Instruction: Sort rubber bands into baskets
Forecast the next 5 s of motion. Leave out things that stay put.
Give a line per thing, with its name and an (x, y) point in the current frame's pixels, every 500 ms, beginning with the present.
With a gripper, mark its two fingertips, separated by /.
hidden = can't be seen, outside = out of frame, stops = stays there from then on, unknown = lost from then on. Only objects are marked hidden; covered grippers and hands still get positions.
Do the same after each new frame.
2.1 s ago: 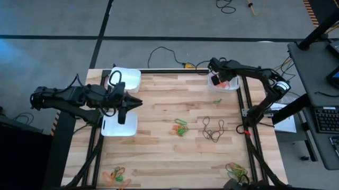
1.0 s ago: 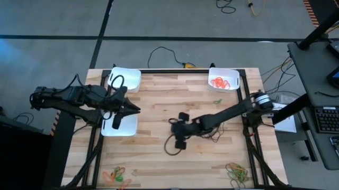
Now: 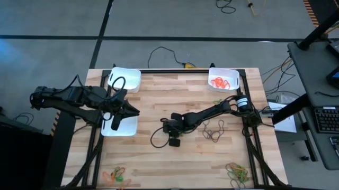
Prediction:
robot's left gripper: (140, 113)/(139, 114) (140, 113)/(140, 114) (141, 109)/(141, 110) (143, 101)/(143, 103) (143, 100)/(143, 102) (142, 103)/(142, 104) (142, 103)/(142, 105) (141, 112)/(141, 114) (140, 117)/(140, 119) (140, 117)/(140, 119) (141, 114)/(141, 116)
robot's right gripper: (171, 133)/(171, 132) (170, 121)/(170, 121) (212, 78)/(212, 78) (227, 75)/(227, 75) (229, 76)/(231, 76) (223, 75)/(229, 73) (199, 101)/(203, 98) (178, 130)/(180, 125) (173, 131)/(174, 127) (174, 128)/(175, 124) (175, 125)/(175, 124)

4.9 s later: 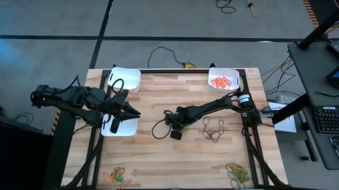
robot's left gripper: (141, 115)/(140, 117) (141, 112)/(141, 113) (144, 105)/(144, 106) (149, 103)/(149, 105) (146, 99)/(146, 100) (145, 104)/(145, 105) (145, 104)/(145, 106) (145, 106)/(145, 108) stops
robot's right gripper: (175, 126)/(175, 125) (172, 113)/(172, 113) (196, 80)/(196, 80) (225, 77)/(225, 77) (228, 80)/(229, 80) (216, 80)/(221, 77) (187, 119)/(188, 114) (180, 133)/(181, 127) (180, 112)/(181, 107) (177, 128)/(177, 123) (181, 116)/(182, 111)

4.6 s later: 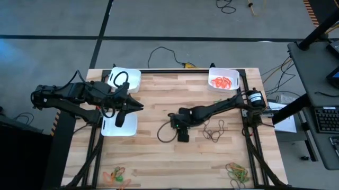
orange rubber band: hidden hidden (177, 128) hidden hidden hidden hidden hidden hidden (219, 82) (219, 83)
thin orange rubber band: hidden hidden (179, 129) hidden hidden hidden hidden (185, 143) stops
robot's left gripper: (144, 107)/(143, 109) (143, 109)/(143, 111) (142, 112)/(142, 114) (144, 113)/(143, 115) (143, 113)/(143, 115) (143, 113)/(143, 115) (143, 113)/(143, 115) (143, 113)/(143, 115) (143, 113)/(143, 115) (143, 114)/(143, 115) (143, 110)/(143, 112)
robot's right gripper: (178, 130)/(179, 124) (181, 112)/(182, 107) (175, 123)/(175, 118) (178, 139)/(179, 134) (181, 137)/(182, 133) (184, 136)/(184, 136) (185, 144)/(185, 144) (184, 144)/(184, 144) (186, 120)/(186, 120) (215, 80)/(215, 80) (219, 79)/(219, 79)

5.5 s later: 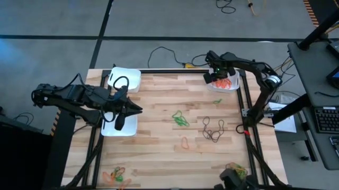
thin orange rubber band: (185, 143) (185, 143) hidden hidden hidden hidden hidden hidden hidden hidden (220, 83)
robot's left gripper: (142, 110)/(142, 112) (137, 114)/(137, 115) (138, 122)/(137, 124) (133, 142)/(132, 143) (124, 151)/(124, 152) (117, 160)/(117, 161) (113, 169)/(113, 170) (110, 178)/(110, 180) (118, 175)/(118, 176) (123, 171)/(123, 172) (121, 173)/(121, 174)
robot's right gripper: (215, 81)/(219, 80) (202, 89)/(206, 88) (183, 137)/(187, 134) (181, 152)/(183, 147) (183, 150)/(184, 147) (185, 149)/(185, 148) (188, 137)/(188, 137) (198, 103)/(198, 103) (213, 94)/(213, 94) (219, 79)/(219, 79) (214, 81)/(215, 81)

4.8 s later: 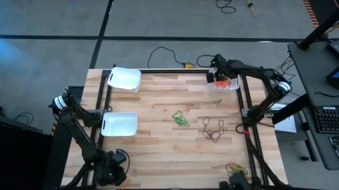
robot's left gripper: (122, 172)/(123, 173) (115, 175)/(117, 176) (117, 170)/(118, 171) (116, 168)/(118, 170) (116, 168)/(117, 169) (116, 168)/(117, 170) (117, 169)/(117, 169) (117, 160)/(117, 160) (118, 150)/(118, 150) (124, 135)/(124, 135) (116, 125)/(116, 125)
robot's right gripper: (218, 78)/(218, 78) (211, 79)/(216, 78) (212, 74)/(217, 73) (214, 79)/(219, 78) (213, 79)/(218, 79) (213, 79)/(218, 78) (214, 79)/(219, 78) (213, 78)/(218, 77) (213, 79)/(218, 78) (213, 79)/(218, 78) (209, 81)/(213, 79)

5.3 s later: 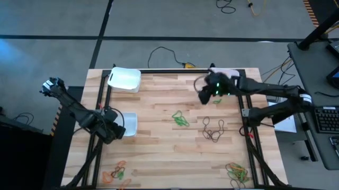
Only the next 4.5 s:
robot's left gripper: (117, 127)/(117, 127) (117, 128)/(117, 128) (118, 122)/(122, 124) (136, 112)/(142, 115) (160, 105)/(166, 109) (170, 108)/(175, 113) (172, 115)/(173, 122) (173, 117)/(174, 122) (170, 116)/(170, 116) (146, 114)/(146, 114)
robot's right gripper: (197, 93)/(201, 89) (185, 114)/(187, 109) (185, 128)/(186, 122) (187, 131)/(187, 124) (189, 128)/(188, 120) (200, 131)/(200, 124) (203, 136)/(205, 130) (196, 145)/(199, 139) (186, 149)/(189, 143) (173, 130)/(177, 125)

